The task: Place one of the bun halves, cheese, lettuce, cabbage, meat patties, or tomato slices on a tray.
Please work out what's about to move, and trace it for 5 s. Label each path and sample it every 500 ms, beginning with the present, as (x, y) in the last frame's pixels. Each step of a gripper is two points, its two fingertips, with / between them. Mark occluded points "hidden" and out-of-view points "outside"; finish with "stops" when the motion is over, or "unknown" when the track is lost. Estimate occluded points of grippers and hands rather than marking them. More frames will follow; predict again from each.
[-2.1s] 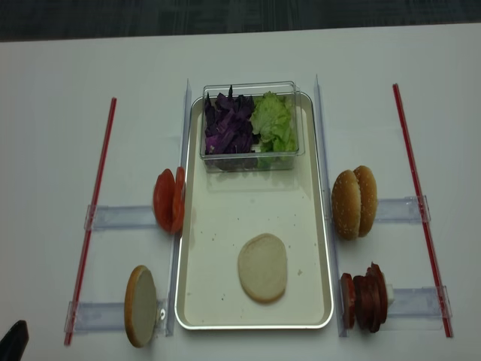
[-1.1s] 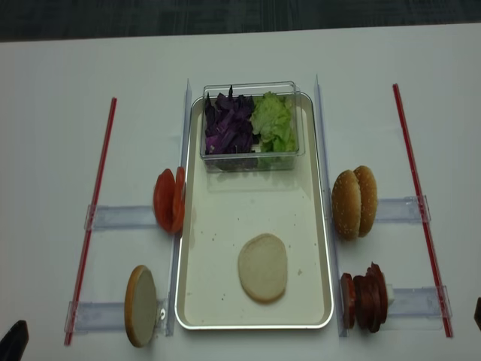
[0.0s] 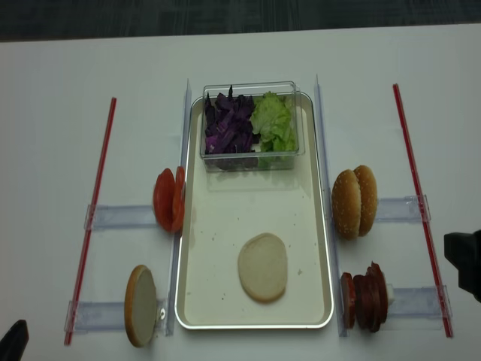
robot's right gripper: outside (472, 164)/outside (452, 93)/outside (428, 60)/(468, 58) (411, 60)/(448, 59) (404, 76)/(439, 75) (389, 79)/(423, 77) (354, 84)/(388, 80) (311, 81)/(344, 74) (272, 100)/(304, 89) (253, 120)/(283, 106)

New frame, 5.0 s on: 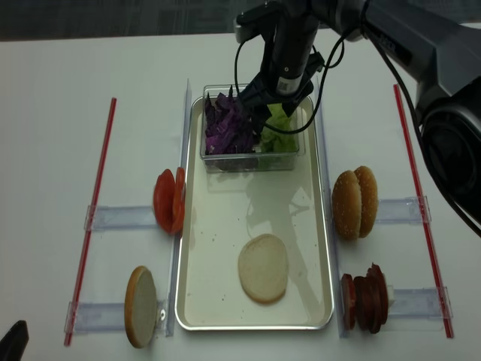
robot's right gripper: (253, 120)/(283, 106) (255, 126)/(284, 113) (257, 126)/(286, 112) (259, 123)/(287, 108) (263, 122)/(286, 109) (264, 127)/(286, 114) (266, 127)/(285, 116) (268, 126)/(284, 117) (270, 124)/(281, 118) (273, 122)/(278, 120) (271, 113)/(274, 112)

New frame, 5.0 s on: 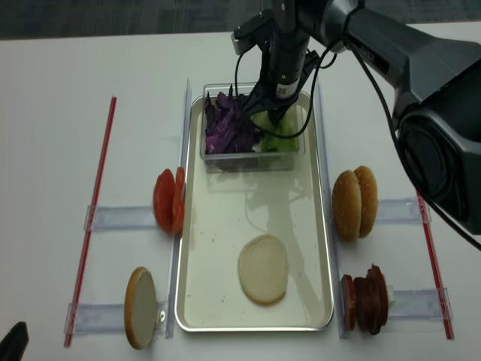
green lettuce leaf: (273, 120) (273, 120) (273, 117) (273, 110) (274, 108) (273, 103) (267, 93) (264, 94) (275, 123) (285, 165) (273, 208)
robot's right gripper: (271, 112)/(273, 111) (272, 112)/(274, 110) (272, 109)/(274, 108) (271, 96)/(272, 95) (271, 93)/(273, 92) (274, 83)/(275, 82) (260, 72)/(262, 71) (252, 69)/(254, 68) (276, 103)/(278, 102) (283, 151)/(284, 149) (261, 190)/(262, 188)

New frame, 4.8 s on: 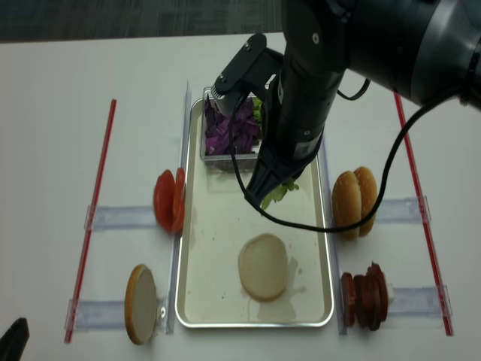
green lettuce leaf: (277, 190) (269, 226) (267, 237) (265, 244) (262, 247) (257, 247) (256, 247) (259, 246) (262, 250) (263, 254) (264, 259)
robot's right gripper: (274, 171)/(275, 169) (257, 207)/(259, 205) (250, 223)/(251, 221) (245, 234)/(246, 232) (247, 242)/(248, 240) (234, 232)/(235, 230) (233, 231)/(234, 229) (237, 233)/(238, 231) (240, 238)/(241, 236) (244, 244)/(245, 242) (252, 255)/(253, 253)

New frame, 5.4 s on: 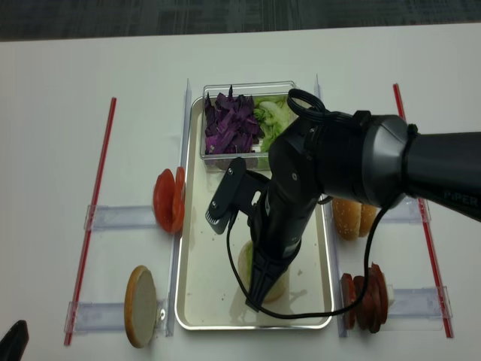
robot's right gripper: (254, 257)/(255, 255) (255, 258)/(257, 254) (253, 261)/(258, 251) (248, 259)/(257, 240) (241, 237)/(252, 215) (254, 174)/(269, 155) (324, 106)/(343, 93) (404, 79)/(427, 73) (431, 75)/(454, 70) (439, 84)/(463, 80) (460, 96)/outside

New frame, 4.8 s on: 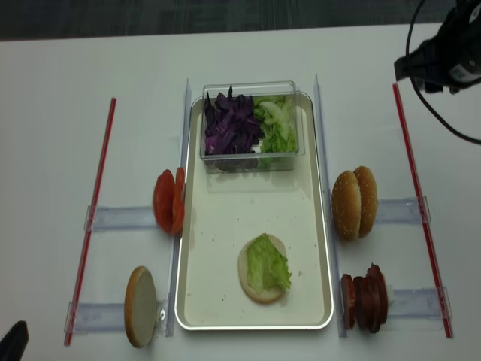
robot's right gripper: (450, 83)/(475, 79) (473, 126)/outside outside outside outside outside outside outside outside outside outside

